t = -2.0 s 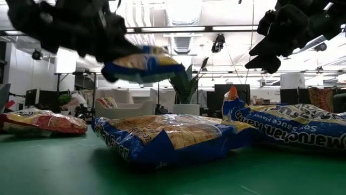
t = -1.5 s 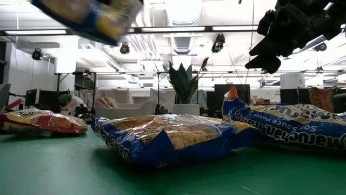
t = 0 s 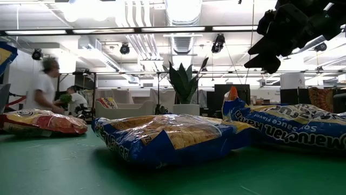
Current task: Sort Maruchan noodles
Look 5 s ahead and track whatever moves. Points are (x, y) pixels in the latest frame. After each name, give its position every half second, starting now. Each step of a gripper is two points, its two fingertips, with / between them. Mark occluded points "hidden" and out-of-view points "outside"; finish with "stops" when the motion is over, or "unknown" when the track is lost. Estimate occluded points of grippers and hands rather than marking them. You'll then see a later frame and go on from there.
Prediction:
red Maruchan noodle packet: (43, 122) (43, 122) (43, 122) (43, 122) (43, 122) (43, 122) (60, 122) (83, 121) (92, 121) (93, 121) (127, 121)
robot's left gripper: outside outside outside outside outside (88, 39)/(88, 39) (65, 122)/(65, 122) (146, 83)/(146, 83) (94, 91)/(94, 91) (74, 106)/(74, 106) (137, 107)/(137, 107)
robot's right gripper: (249, 53)/(246, 65) (249, 54)/(246, 65) (249, 54)/(246, 65) (248, 50)/(245, 62) (248, 51)/(244, 62) (249, 51)/(245, 63) (248, 51)/(245, 63) (248, 63)/(248, 74) (235, 55)/(234, 65) (222, 76)/(223, 85) (201, 79)/(204, 90)

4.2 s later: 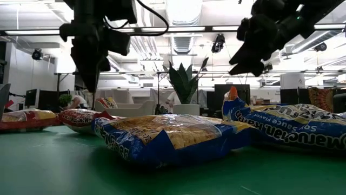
red Maruchan noodle packet: (92, 121) (94, 121) (148, 120) (152, 120) (154, 120) (157, 120) (159, 118) (155, 115) (164, 100) (179, 81) (181, 77)
robot's left gripper: (93, 92)/(92, 92) (85, 118)/(85, 118) (133, 105)/(133, 105) (129, 113)/(129, 113) (138, 107)/(138, 107) (132, 132)/(132, 132) (133, 133)/(133, 133) (136, 124)/(136, 124) (138, 53)/(138, 53) (151, 42)/(151, 39) (167, 57)/(170, 47)
robot's right gripper: (230, 64)/(230, 73) (216, 82)/(218, 91) (192, 85)/(198, 97) (177, 105)/(189, 120) (169, 108)/(181, 123) (167, 105)/(179, 121) (151, 106)/(161, 124) (152, 111)/(155, 117) (166, 91)/(167, 93) (183, 68)/(184, 68) (186, 63)/(186, 64)

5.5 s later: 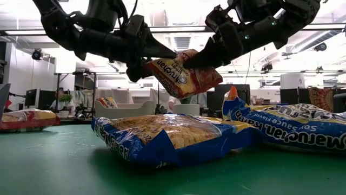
red Maruchan noodle packet: (183, 74) (183, 77) (182, 74) (136, 73) (135, 86) (140, 92) (144, 97) (145, 99) (146, 100) stops
robot's left gripper: (171, 69)/(175, 56) (172, 65)/(173, 62) (171, 57)/(171, 57) (135, 59)/(135, 59) (131, 76)/(131, 76) (143, 78)/(143, 78) (147, 86)/(147, 86) (149, 88)/(149, 88) (149, 88)/(151, 88) (151, 88)/(154, 88) (156, 83)/(159, 83)
robot's right gripper: (186, 65)/(186, 65) (188, 68)/(188, 68) (191, 63)/(193, 66) (207, 43)/(210, 48) (211, 48)/(214, 51) (214, 54)/(217, 56) (215, 55)/(218, 57) (215, 55)/(218, 57) (215, 55)/(218, 57) (215, 55)/(218, 57) (220, 54)/(223, 56)

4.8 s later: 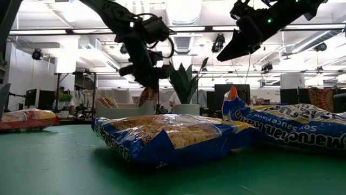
orange Maruchan noodle packet: hidden hidden hidden hidden hidden hidden hidden hidden (257, 106) (251, 90) (249, 74)
robot's left gripper: (154, 90)/(157, 91) (160, 67)/(162, 67) (180, 43)/(179, 41) (167, 49)/(166, 49) (156, 16)/(156, 15) (144, 14)/(145, 14) (142, 26)/(143, 26) (139, 27)/(141, 28) stops
robot's right gripper: (219, 58)/(221, 60) (224, 56)/(228, 62) (233, 69)/(239, 77) (259, 84)/(265, 89) (263, 78)/(258, 82) (284, 102)/(275, 96) (285, 120)/(278, 112) (275, 122)/(273, 116) (265, 109)/(265, 109) (249, 73)/(249, 73) (251, 60)/(251, 60)

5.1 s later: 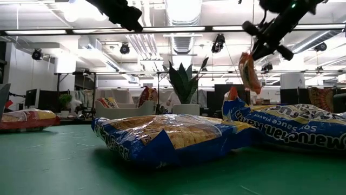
orange Maruchan noodle packet: (249, 73) (246, 83) (242, 94) (242, 99) (248, 101) (247, 102) (246, 105) (240, 106) (237, 105) (232, 102) (228, 105)
yellow plastic bin: (249, 115) (249, 115) (249, 115) (249, 115) (249, 115) (249, 115) (248, 115) (247, 115) (244, 115) (242, 115) (236, 115)
orange Maruchan noodle packet: (234, 102) (231, 102) (229, 102) (228, 102) (228, 102) (228, 102) (227, 102) (225, 102) (223, 102) (221, 102) (215, 102)
robot's right gripper: (249, 61)/(249, 61) (241, 86)/(241, 86) (236, 82)/(236, 82) (243, 94)/(243, 94) (252, 97)/(252, 97) (253, 98)/(254, 98) (251, 106)/(253, 107) (242, 97)/(243, 98) (241, 103)/(243, 104) (231, 94)/(236, 96) (231, 101)/(232, 102)

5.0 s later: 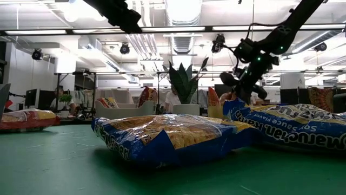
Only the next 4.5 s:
blue Maruchan noodle packet: (292, 126) (292, 126) (292, 126) (292, 126) (292, 126) (292, 126) (292, 126) (292, 126) (255, 122) (213, 119)
robot's left gripper: (139, 30)/(140, 31) (139, 30)/(140, 31) (139, 30)/(140, 31) (139, 30)/(140, 31) (139, 30)/(140, 31) (149, 28)/(150, 28) (149, 33)/(149, 32) outside outside (184, 19)/(184, 17)
robot's right gripper: (231, 100)/(232, 100) (220, 87)/(226, 89) (221, 92)/(224, 93) (220, 105)/(222, 106) (221, 90)/(225, 92) (229, 63)/(233, 68) (254, 58)/(253, 63) (283, 65)/(280, 70) (278, 125)/(276, 127) (215, 99)/(216, 100)

